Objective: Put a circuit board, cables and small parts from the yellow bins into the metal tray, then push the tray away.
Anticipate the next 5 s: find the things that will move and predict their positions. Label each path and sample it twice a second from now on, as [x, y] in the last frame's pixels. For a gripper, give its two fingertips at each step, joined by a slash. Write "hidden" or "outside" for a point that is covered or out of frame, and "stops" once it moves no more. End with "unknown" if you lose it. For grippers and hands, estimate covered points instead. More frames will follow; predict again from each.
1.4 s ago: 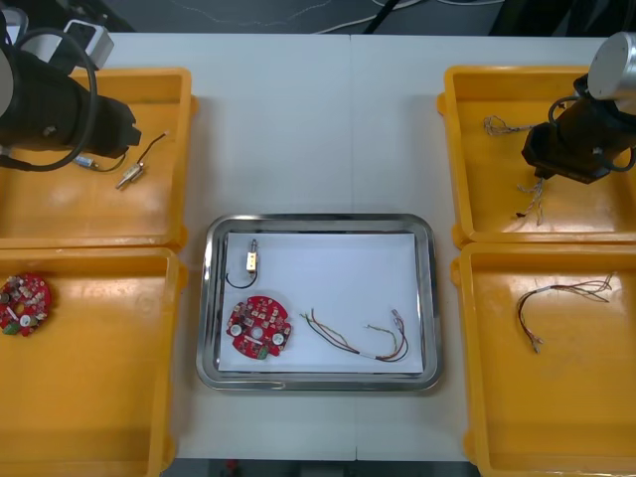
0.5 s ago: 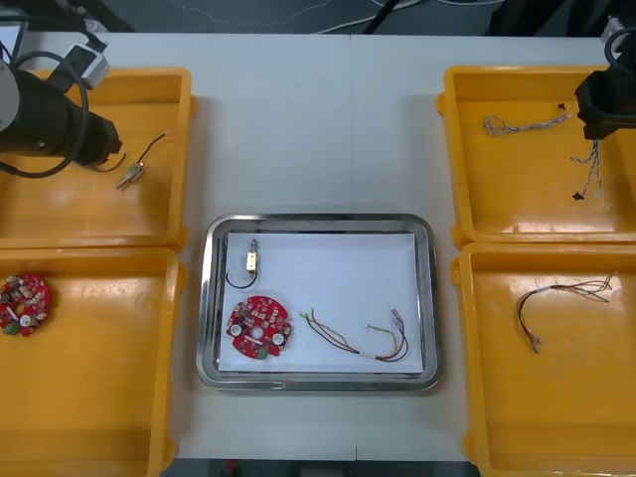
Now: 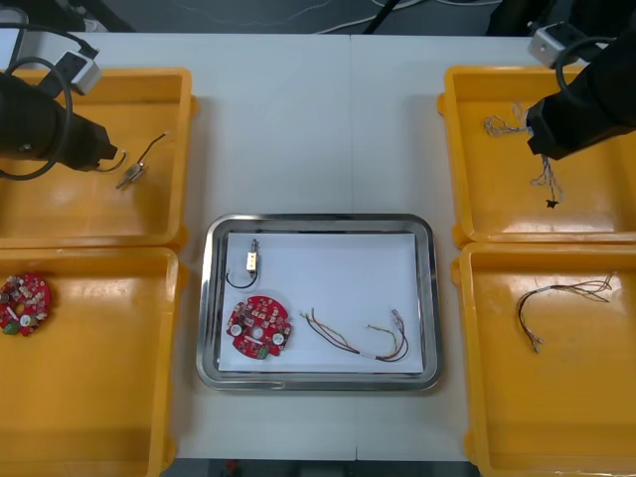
grey-white twisted cable: [540, 155] [485, 198] [430, 241] [375, 263] [355, 257] stops
robot's left gripper: [114, 152]/[86, 139] [117, 162]/[92, 149] [137, 177]/[113, 164] [147, 178]/[124, 164] [147, 168]/[124, 153] [146, 173]/[123, 158] [149, 178]/[128, 165] [147, 177]/[139, 172] [148, 177]/[142, 172] [155, 176]/[149, 172] [137, 169]/[131, 164]
robot's right gripper: [531, 151]/[532, 151] [463, 194]/[464, 193] [416, 249]/[416, 248] [368, 266]/[368, 265] [357, 259]/[357, 258] [357, 255]/[357, 254] [352, 273]/[354, 254] [361, 268]/[365, 238] [386, 220]/[403, 194] [415, 172]/[446, 161] [472, 173]/[508, 174]

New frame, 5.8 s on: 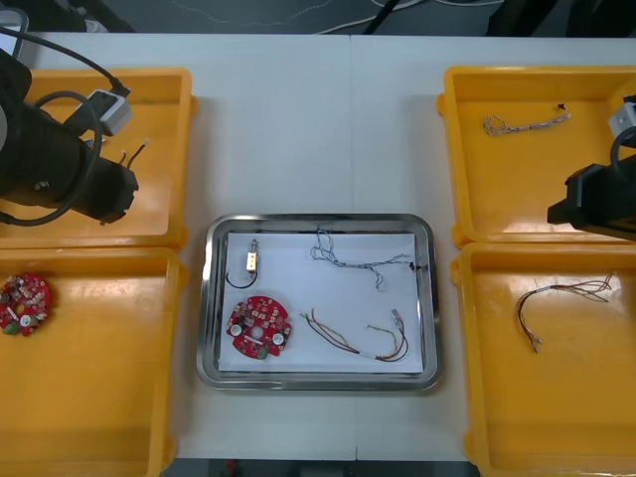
small solenoid with black lead: [123, 181] [142, 199] [173, 221] [214, 241] [250, 247] [272, 254] [277, 258] [280, 261] stops
robot's left gripper: [129, 202]/[120, 199] [154, 220]/[144, 218] [184, 238]/[174, 236] [225, 265]/[215, 263] [256, 260]/[247, 258] [270, 267]/[261, 266] [276, 274]/[267, 272] [285, 271]/[276, 269] [287, 270]/[278, 269] [298, 270]/[268, 268] [294, 270]/[263, 268]
robot's right gripper: [550, 220]/[587, 227] [594, 225]/[633, 236] [606, 245]/outside [592, 252]/[632, 259] [588, 252]/[627, 258] [591, 251]/[629, 258] [577, 254]/[614, 258] [582, 274]/[618, 278] stops

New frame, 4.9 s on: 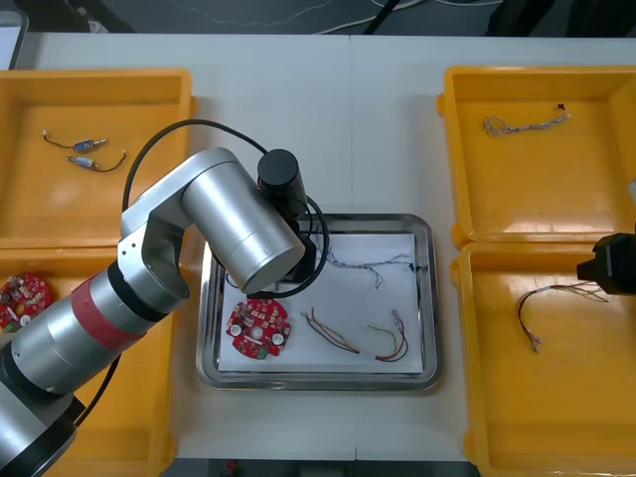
robot's left gripper: [297, 270]/[266, 267] [287, 253]/[252, 253] [227, 225]/[190, 226] [148, 229]/[110, 230] [91, 249]/[51, 247] [76, 238]/[38, 238] [66, 236]/[26, 237] [58, 245]/[17, 246] stops
robot's right gripper: [579, 275]/[615, 278] [579, 275]/[615, 278] [574, 273]/[611, 274] [499, 265]/[530, 256] [438, 273]/[464, 254] [397, 320]/[418, 293] [345, 353]/[360, 319] [318, 378]/[331, 344] [316, 392]/[325, 356] [322, 397]/[326, 361] [323, 393]/[327, 357]

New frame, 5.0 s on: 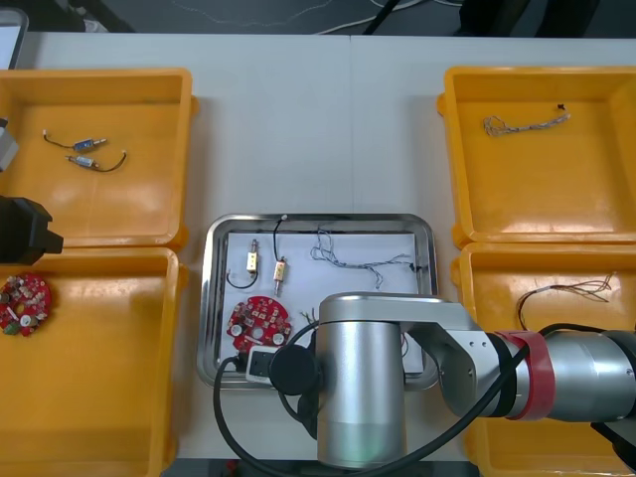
metal tray with paper liner: [319, 301] [318, 289] [323, 280] [322, 257] [322, 233] [326, 210] [326, 185] [322, 160] [322, 133] [321, 120] [316, 107]
round red circuit board: [259, 327] [259, 315] [262, 301] [261, 277] [262, 257] [266, 234] [269, 210] [266, 186] [268, 159] [266, 147] [263, 135]
multicoloured wire harness: [359, 339] [358, 326] [359, 321] [356, 297] [357, 272] [361, 247] [361, 222] [356, 195] [356, 168] [355, 154] [350, 139]
grey-white twisted cable: [358, 259] [356, 248] [361, 241] [360, 220] [357, 199] [360, 178] [360, 155] [354, 131] [354, 107] [349, 94] [345, 82]
small solenoid with black lead: [279, 263] [278, 253] [285, 241] [286, 219] [284, 200] [288, 178] [289, 156] [285, 133] [287, 109] [283, 97] [278, 87]
small solenoid with black lead: [248, 265] [248, 255] [256, 240] [257, 219] [255, 201] [259, 180] [262, 158] [258, 136] [260, 110] [256, 100] [252, 89]
robot's right gripper: [323, 393]/[327, 357] [320, 380]/[323, 355] [320, 368]/[322, 358] [317, 339]/[318, 329] [322, 311]/[322, 302] [325, 287]/[326, 278] [327, 259]/[328, 251] [326, 232]/[326, 225] [321, 203]/[322, 196] [322, 187]/[322, 180] [319, 170]/[319, 163]

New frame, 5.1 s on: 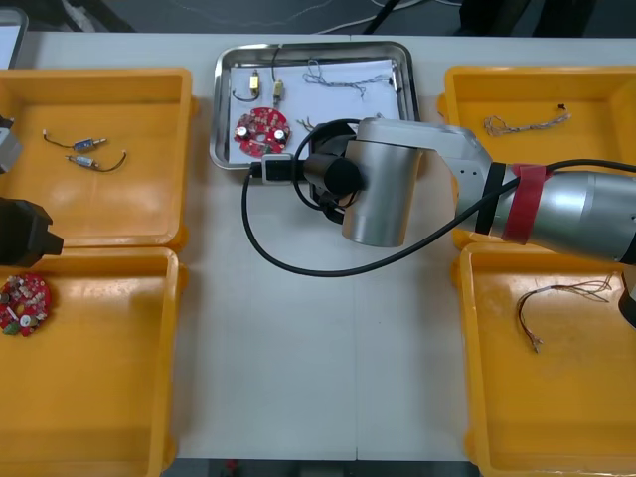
robot's right gripper: [318, 167]/[318, 160] [317, 161]/[317, 153] [318, 171]/[318, 141] [320, 188]/[318, 157] [320, 196]/[324, 161] [375, 193]/[394, 161] [460, 212]/[491, 189] [556, 226]/[594, 212] [605, 237]/outside [606, 257]/outside [599, 278]/outside

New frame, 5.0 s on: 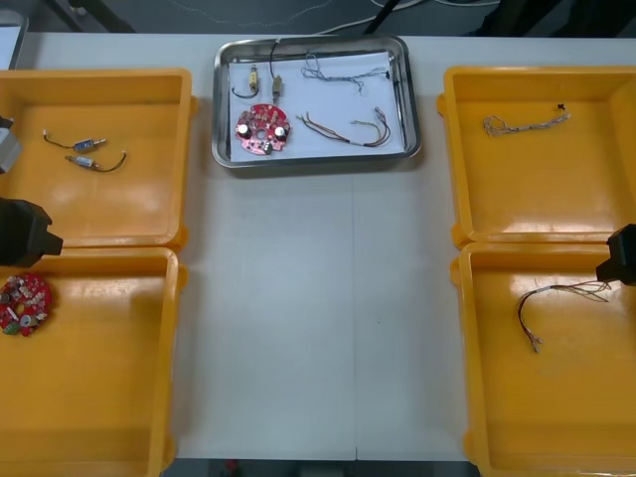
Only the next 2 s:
robot's right gripper: [599, 278]/outside [591, 293]/[630, 297] stops

